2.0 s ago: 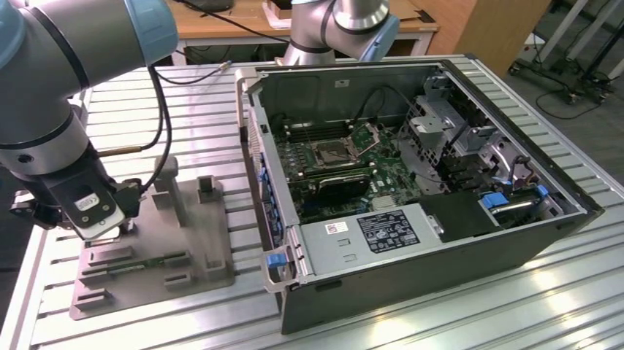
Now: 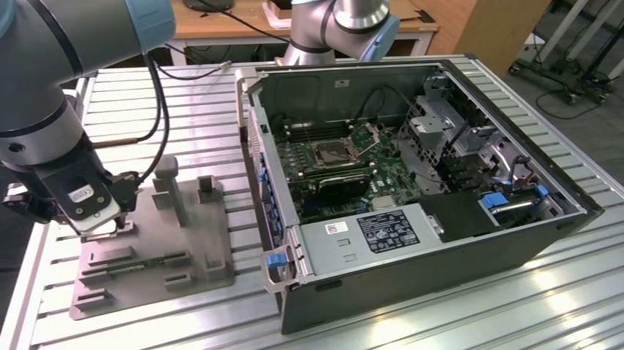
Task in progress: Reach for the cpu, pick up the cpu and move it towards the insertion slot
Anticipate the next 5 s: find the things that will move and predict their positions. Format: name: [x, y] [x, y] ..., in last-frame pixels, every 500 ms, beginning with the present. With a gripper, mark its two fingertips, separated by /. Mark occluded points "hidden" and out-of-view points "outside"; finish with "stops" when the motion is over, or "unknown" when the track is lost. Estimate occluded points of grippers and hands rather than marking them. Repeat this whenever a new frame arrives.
silver square CPU: [98, 227] [96, 224] [94, 221] [93, 219] [91, 217] [90, 215] [89, 213] [87, 210] [85, 208] [83, 205] [81, 203]
gripper: [149, 256]/[117, 262] [148, 254]/[115, 260] [147, 252]/[114, 258] [146, 250]/[112, 256] [145, 249]/[111, 255] [144, 247]/[110, 253] [143, 245]/[109, 251] [142, 244]/[108, 250] [141, 242]/[106, 248] stops

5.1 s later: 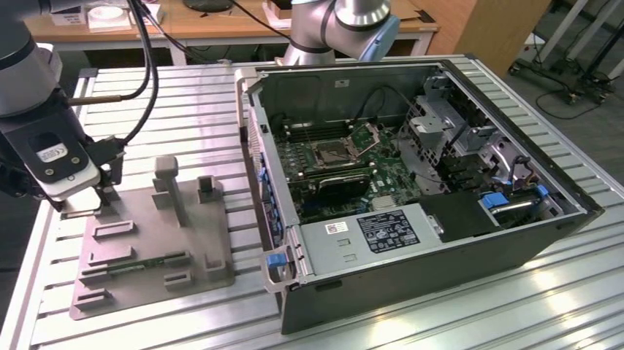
silver square CPU: [81, 202] [81, 202] [81, 201] [80, 200] [77, 197] [75, 193] [72, 189] [71, 186] [69, 184] stops
gripper: [139, 238]/[103, 244] [139, 237]/[103, 243] [139, 237]/[102, 243] [138, 236]/[102, 242] [137, 233]/[100, 239] [135, 230]/[97, 236] [134, 228]/[96, 234] stops

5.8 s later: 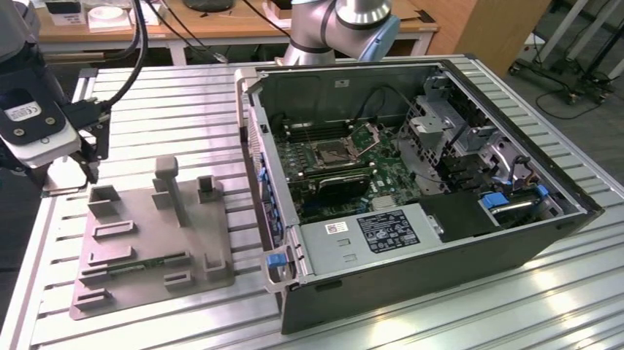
silver square CPU: [65, 177] [63, 173] [60, 170] [58, 166] [57, 165] [56, 163] [52, 158] [48, 153] [44, 148] stops
gripper: [129, 219]/[90, 225] [127, 215]/[87, 221] [125, 211]/[85, 217] [125, 211]/[84, 216] [125, 210]/[84, 216] [124, 208]/[83, 214] [122, 205]/[80, 211] [120, 201]/[77, 207] [117, 197]/[74, 202] [115, 192]/[71, 198] [115, 192]/[71, 197]

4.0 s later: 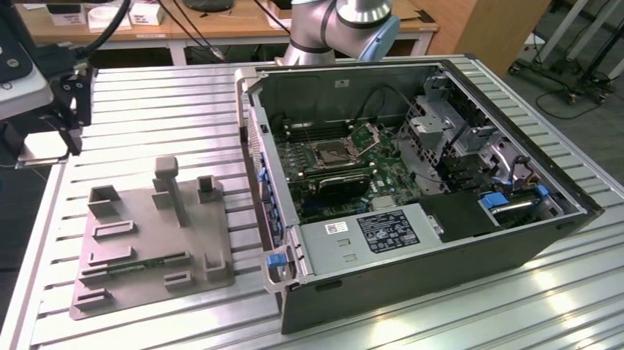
silver square CPU: [44, 148] [43, 146] [41, 144] [40, 142] [41, 142] [45, 142] [48, 141] [50, 141] [52, 141] stops
gripper: [117, 197]/[74, 202] [115, 192]/[71, 198] [115, 192]/[71, 197] [115, 192]/[71, 197] [116, 191]/[72, 197] [120, 191]/[76, 196] [122, 191]/[79, 196] [122, 191]/[79, 196] [123, 190]/[80, 196] [127, 190]/[84, 195] [129, 190]/[86, 195]

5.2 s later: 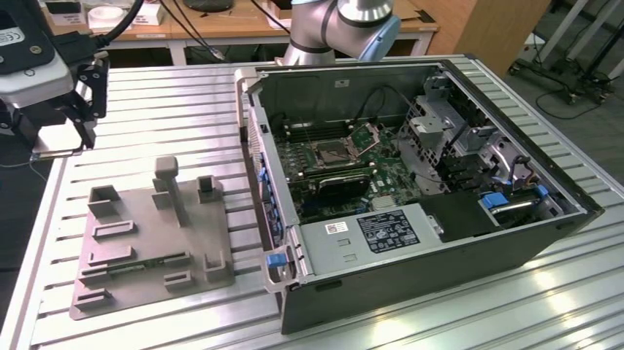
silver square CPU: [58, 140] [61, 140] [63, 140] [66, 139] [68, 139] [70, 139] [72, 139] [73, 139] [75, 139] stops
gripper: [130, 190]/[87, 195] [132, 189]/[89, 195] [134, 189]/[91, 195] [136, 189]/[93, 194] [137, 189]/[95, 194] [139, 188]/[97, 194] [140, 188]/[98, 194] [142, 188]/[99, 193] [143, 188]/[101, 193] stops

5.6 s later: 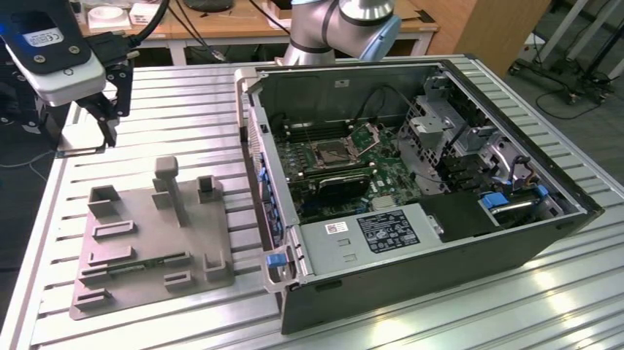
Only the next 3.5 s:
silver square CPU: [81, 138] [83, 138] [85, 138] [86, 138] [88, 137] [90, 137] stops

